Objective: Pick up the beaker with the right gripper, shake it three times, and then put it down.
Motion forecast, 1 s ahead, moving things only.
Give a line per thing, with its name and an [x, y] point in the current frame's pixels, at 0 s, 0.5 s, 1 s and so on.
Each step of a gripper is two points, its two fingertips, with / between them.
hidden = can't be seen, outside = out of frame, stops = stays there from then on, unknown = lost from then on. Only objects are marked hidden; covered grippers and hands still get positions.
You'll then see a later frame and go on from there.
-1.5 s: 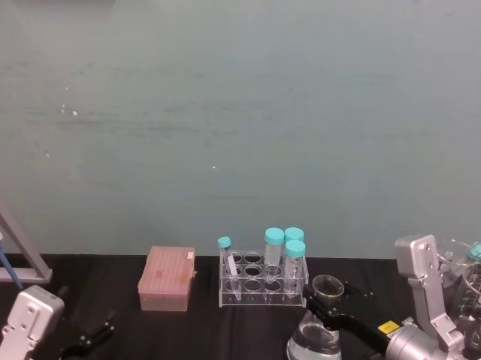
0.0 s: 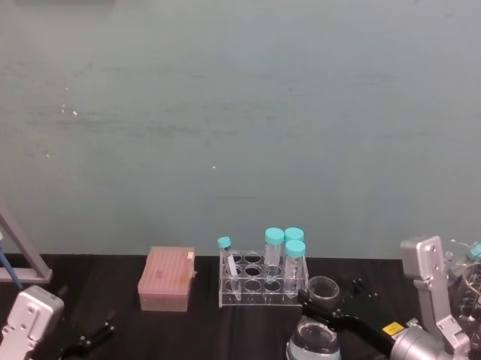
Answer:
robot's right gripper: [301, 297]/[338, 280] [306, 295]/[343, 277] [344, 244]/[386, 234]

